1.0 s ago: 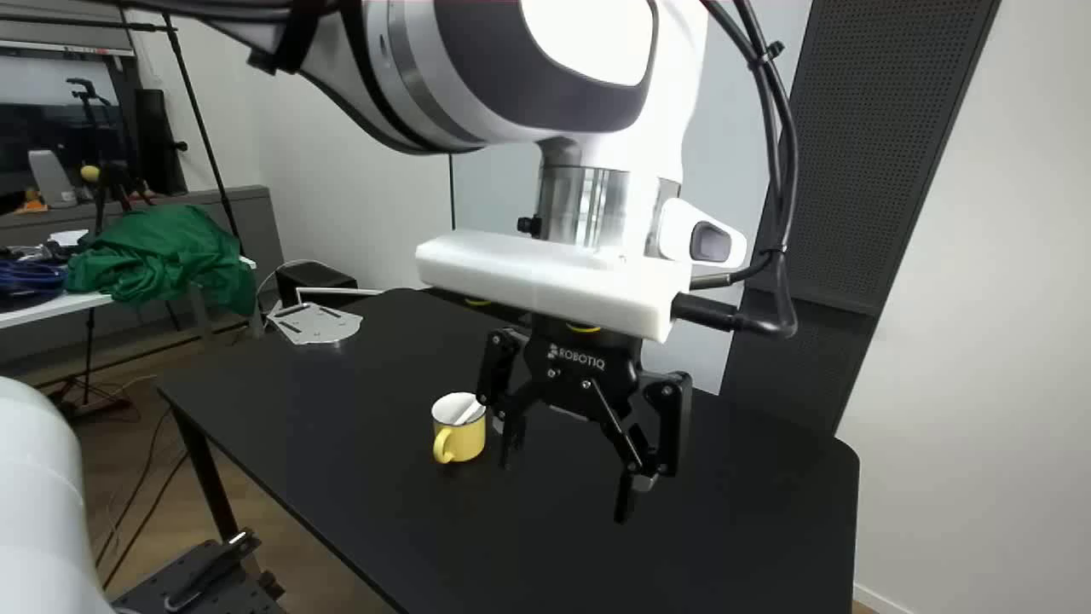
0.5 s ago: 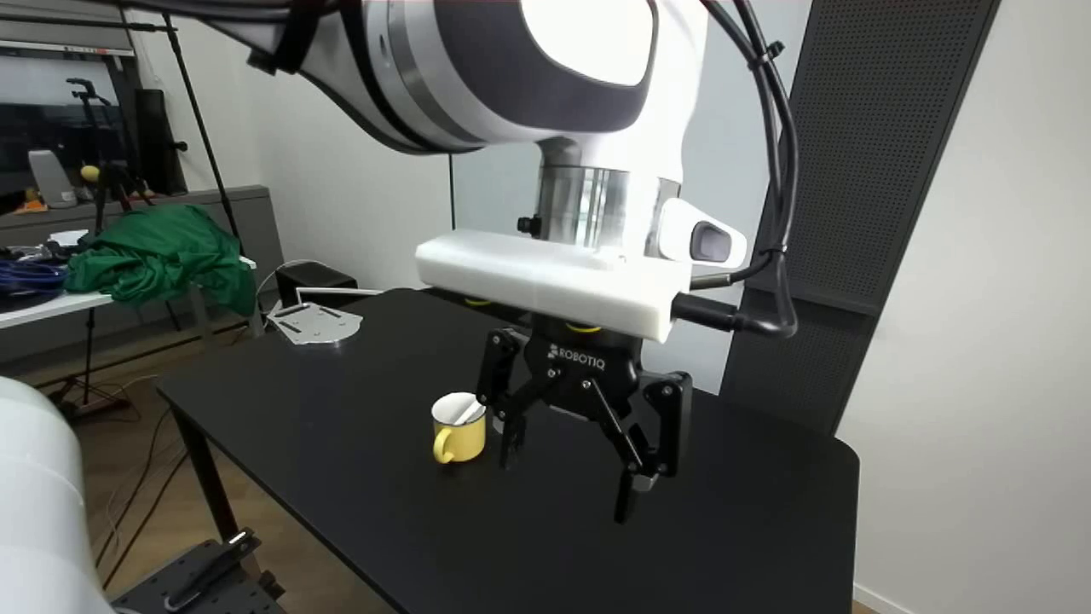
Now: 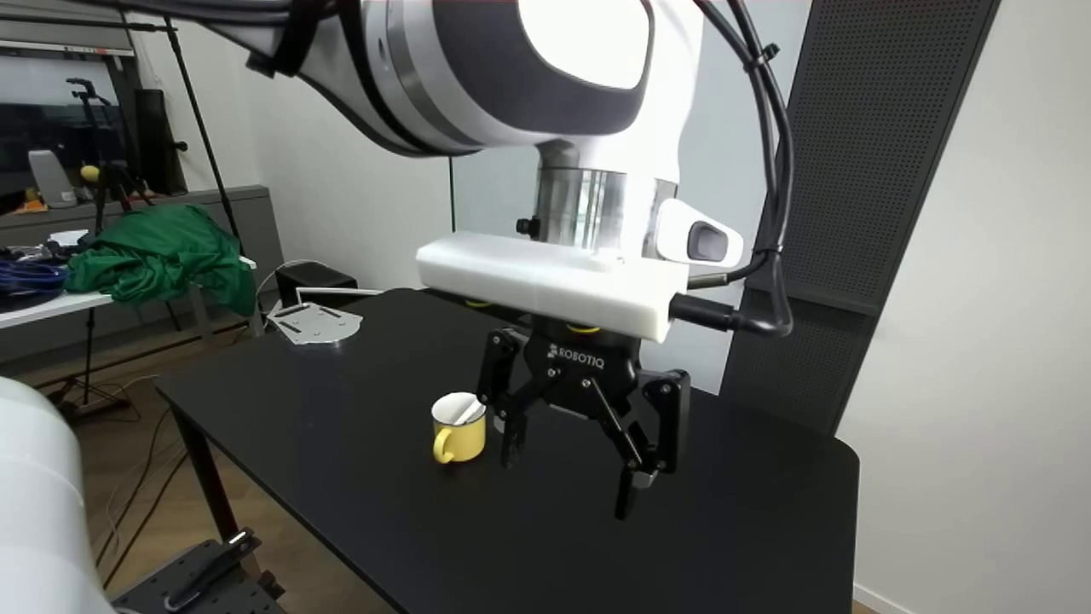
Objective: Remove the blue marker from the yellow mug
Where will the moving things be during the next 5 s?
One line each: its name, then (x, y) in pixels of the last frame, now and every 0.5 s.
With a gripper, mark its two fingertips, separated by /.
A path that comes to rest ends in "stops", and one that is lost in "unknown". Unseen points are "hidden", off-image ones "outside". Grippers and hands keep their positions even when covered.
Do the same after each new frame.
gripper: (622, 506)/(519, 462) (563, 452)/(487, 437) (496, 405)/(444, 393) (492, 405)/(443, 392) (513, 396)/(476, 375) (492, 383)/(465, 361) (476, 413)/(451, 391) (487, 420)/(462, 397) (492, 408)/(467, 385) (496, 394)/(471, 371) (503, 386)/(488, 372)

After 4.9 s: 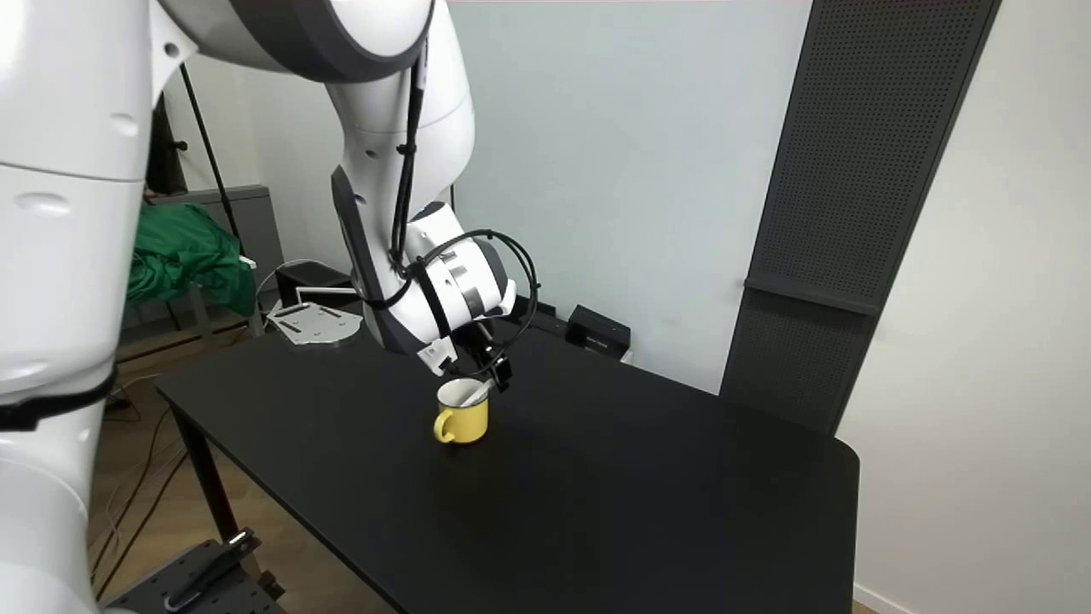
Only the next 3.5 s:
white marker with blue cap: (471, 401) (471, 401) (473, 399) (491, 383) (509, 368) (531, 369) (544, 403) (520, 428)
gripper: (503, 386)/(486, 370) (500, 383)/(496, 379) (501, 383)/(497, 379) (512, 366)/(509, 361) (532, 343)/(529, 338) (559, 345)/(557, 340) (569, 380)/(567, 375) (544, 405)/(542, 400)

